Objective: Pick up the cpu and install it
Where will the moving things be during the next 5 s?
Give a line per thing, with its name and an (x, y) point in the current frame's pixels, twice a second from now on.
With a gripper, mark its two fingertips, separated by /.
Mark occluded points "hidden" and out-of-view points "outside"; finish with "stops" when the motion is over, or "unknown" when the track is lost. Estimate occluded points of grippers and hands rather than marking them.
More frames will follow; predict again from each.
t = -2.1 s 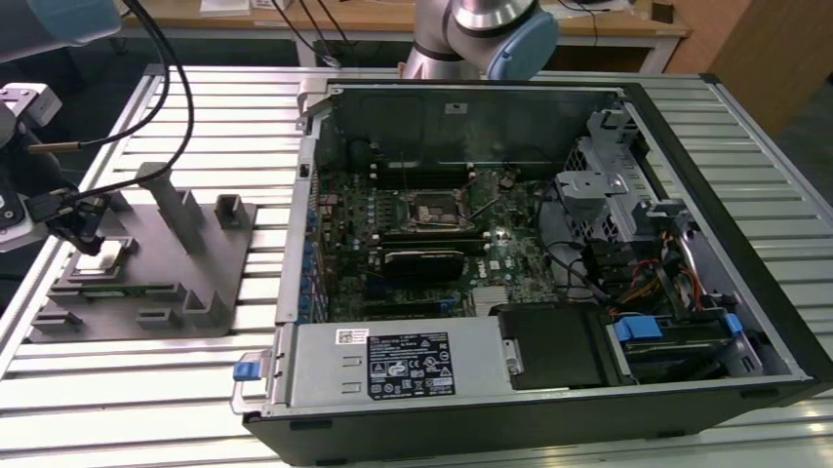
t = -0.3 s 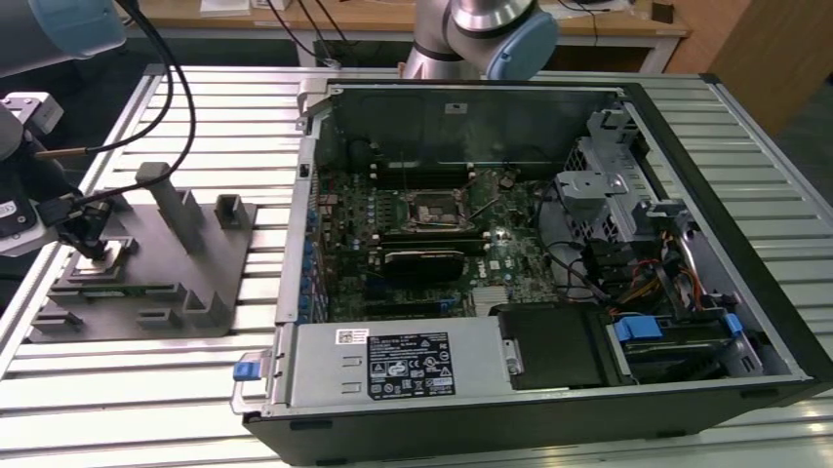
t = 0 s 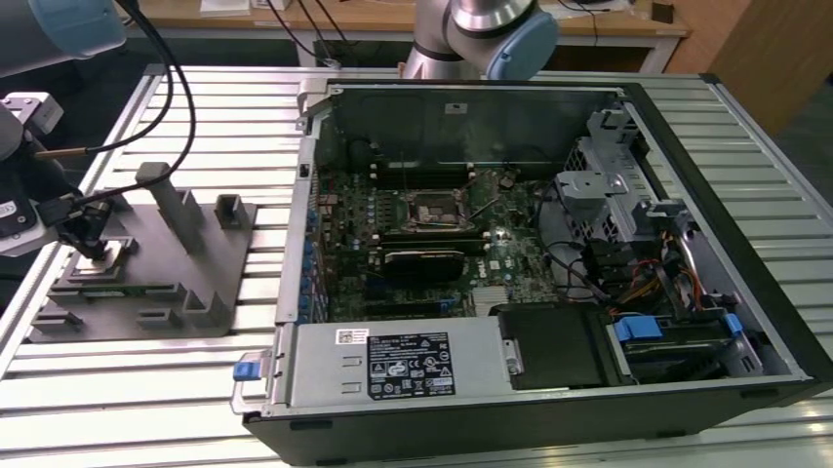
gripper: (99, 251)/(98, 251) (105, 251)/(92, 252) (114, 251)/(81, 251) (117, 250)/(77, 251) (118, 251)/(77, 252) (118, 252)/(78, 252) stops

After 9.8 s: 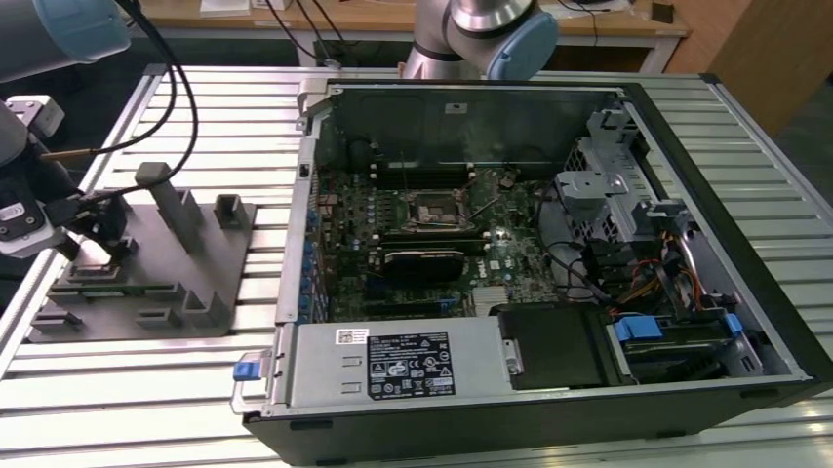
square silver CPU: (96, 254) (94, 251) (93, 250) (92, 250) (88, 245) (83, 240) (77, 235) (70, 230) (64, 224) (57, 217) (50, 209)
gripper: (118, 252)/(81, 253) (115, 248)/(78, 250) (116, 249)/(79, 250) (115, 248)/(78, 249) (112, 244)/(74, 245) (107, 238)/(69, 239) (102, 233)/(64, 233) (97, 226)/(57, 227) (92, 220)/(51, 221) (87, 214)/(46, 215) (81, 207)/(39, 208)

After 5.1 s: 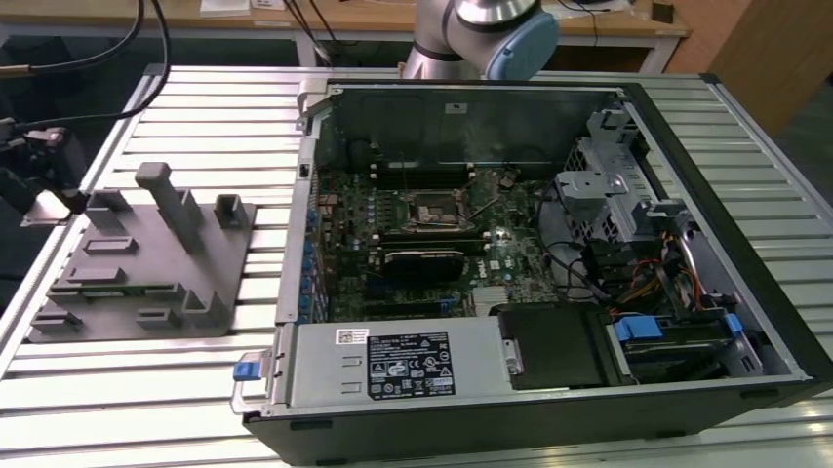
square silver CPU: (48, 208) (38, 198) (26, 187) (14, 174) (3, 161) (0, 152) hidden hidden hidden (0, 126) (8, 126)
gripper: (79, 206)/(37, 207) (71, 196)/(27, 196) (61, 184)/(17, 185) (51, 172)/(4, 173) (40, 160)/outside (30, 148)/outside (21, 137)/outside (11, 126)/outside (11, 125)/outside (22, 125)/outside (41, 125)/outside

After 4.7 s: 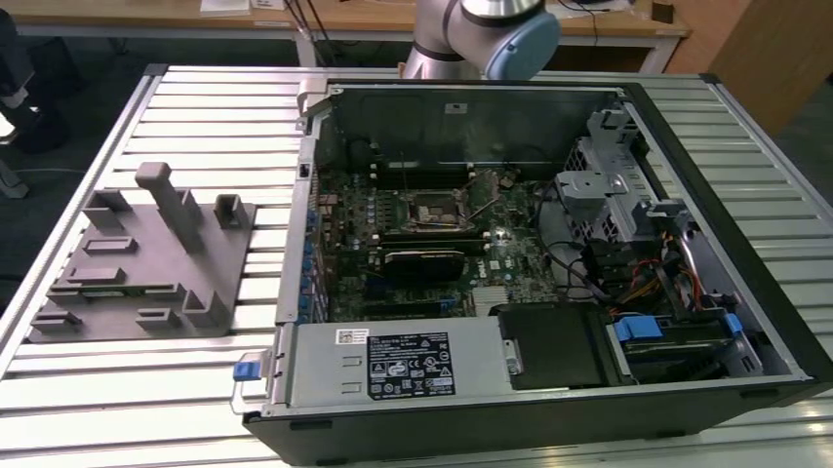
square silver CPU: (0, 126) (13, 126) (29, 126) (48, 126) (66, 126) (85, 125) (105, 125) (126, 124) (147, 124) (169, 124) (191, 124)
gripper: (29, 125)/outside (50, 125)/outside (70, 125)/(19, 125) (88, 125)/(38, 125) (105, 125)/(54, 125) (121, 125)/(71, 125) (141, 125)/(90, 125) (161, 125)/(111, 125) (180, 125)/(131, 125) (201, 125)/(152, 125) (224, 125)/(175, 125)

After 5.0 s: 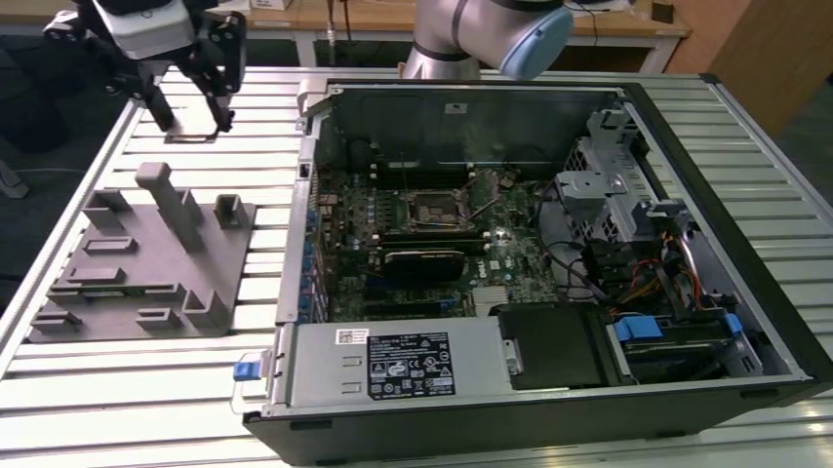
square silver CPU: (191, 124) (213, 124) (235, 124) (256, 124) (275, 124) (293, 126) (316, 129) (339, 132) (360, 136) (380, 141) (398, 146)
gripper: (224, 125)/(175, 125) (244, 124)/(195, 125) (264, 124)/(216, 125) (285, 124)/(237, 125) (304, 125)/(257, 126) (321, 127)/(275, 128) (341, 130)/(295, 131) (363, 133)/(319, 134) (384, 138)/(341, 138) (403, 144)/(361, 144) (420, 148)/(379, 148)

